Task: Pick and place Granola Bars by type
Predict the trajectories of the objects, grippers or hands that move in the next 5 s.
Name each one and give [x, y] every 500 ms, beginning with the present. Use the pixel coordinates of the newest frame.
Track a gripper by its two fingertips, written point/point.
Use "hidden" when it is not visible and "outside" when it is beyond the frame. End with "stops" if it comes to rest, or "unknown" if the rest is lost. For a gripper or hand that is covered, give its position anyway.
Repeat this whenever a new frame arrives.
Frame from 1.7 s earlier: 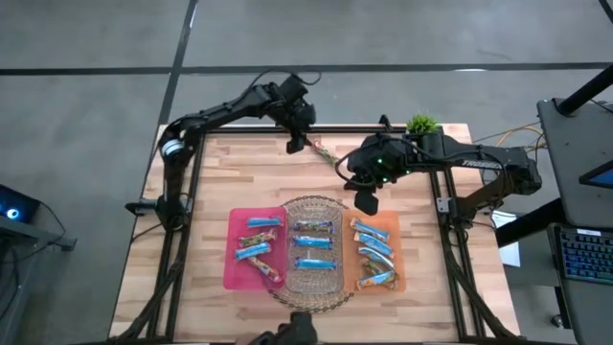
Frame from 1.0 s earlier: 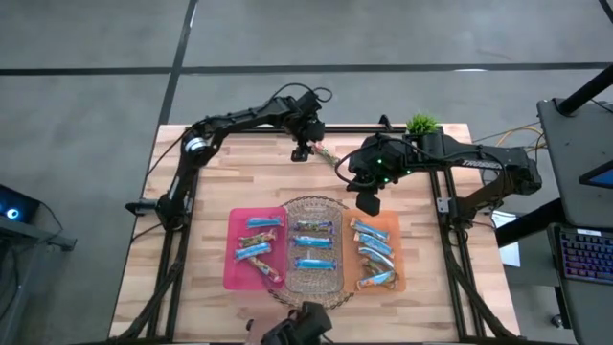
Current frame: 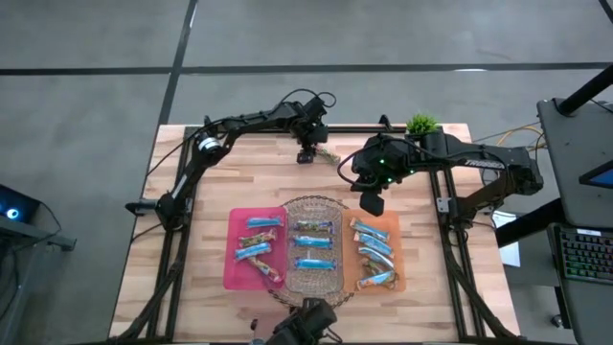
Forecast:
granola bar in clear and silver wrapper: [326, 154] [323, 150] [320, 146] [320, 143] [321, 143] [321, 144] [320, 144] [313, 145] [295, 160] [274, 187] [258, 219]
robot's left gripper: [317, 145]/[316, 155] [303, 155]/[303, 164] [312, 150]/[312, 160] [318, 147]/[317, 157] [311, 141]/[316, 150] [311, 152]/[317, 160] [311, 156]/[314, 160] [305, 152]/[307, 155] [291, 156]/[293, 159] [260, 190]/[260, 194] [245, 223]/[244, 228]

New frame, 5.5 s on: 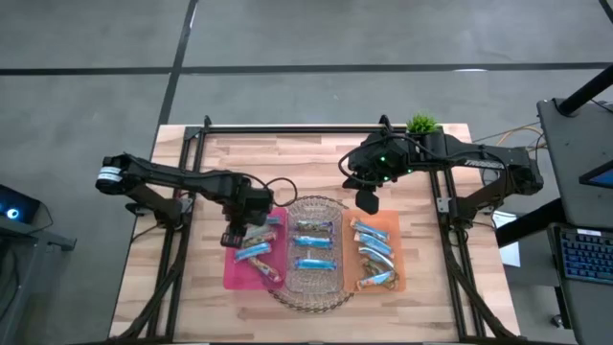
robot's left gripper: [245, 225]/[243, 234] [245, 222]/[242, 232] [248, 224]/[246, 229] [258, 222]/[258, 222] [272, 218]/[272, 218] [280, 212]/[280, 212] [272, 202]/[272, 202] [251, 195]/[251, 195] [239, 199]/[239, 199] [239, 199]/[239, 199] [245, 205]/[245, 205]
robot's right gripper: [344, 186]/[344, 186] [344, 186]/[344, 186] [344, 186]/[344, 186] [344, 186]/[344, 186] [343, 185]/[343, 185] [339, 183]/[339, 183] [340, 181]/[340, 181] [364, 180]/[364, 180] [373, 186]/[373, 186] [377, 189]/[377, 189] [375, 193]/[375, 193]

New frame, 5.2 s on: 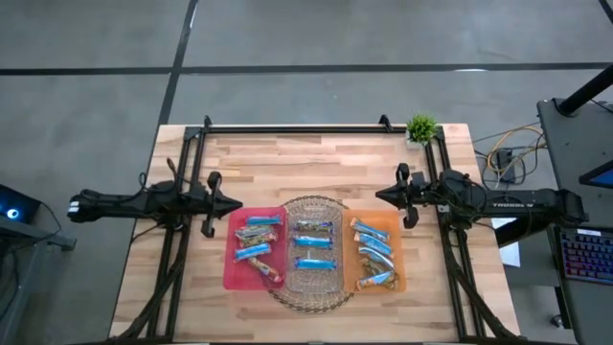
robot's right gripper: [375, 194]/[375, 194] [375, 195]/[375, 195] [378, 194]/[378, 194] [385, 197]/[385, 197] stops

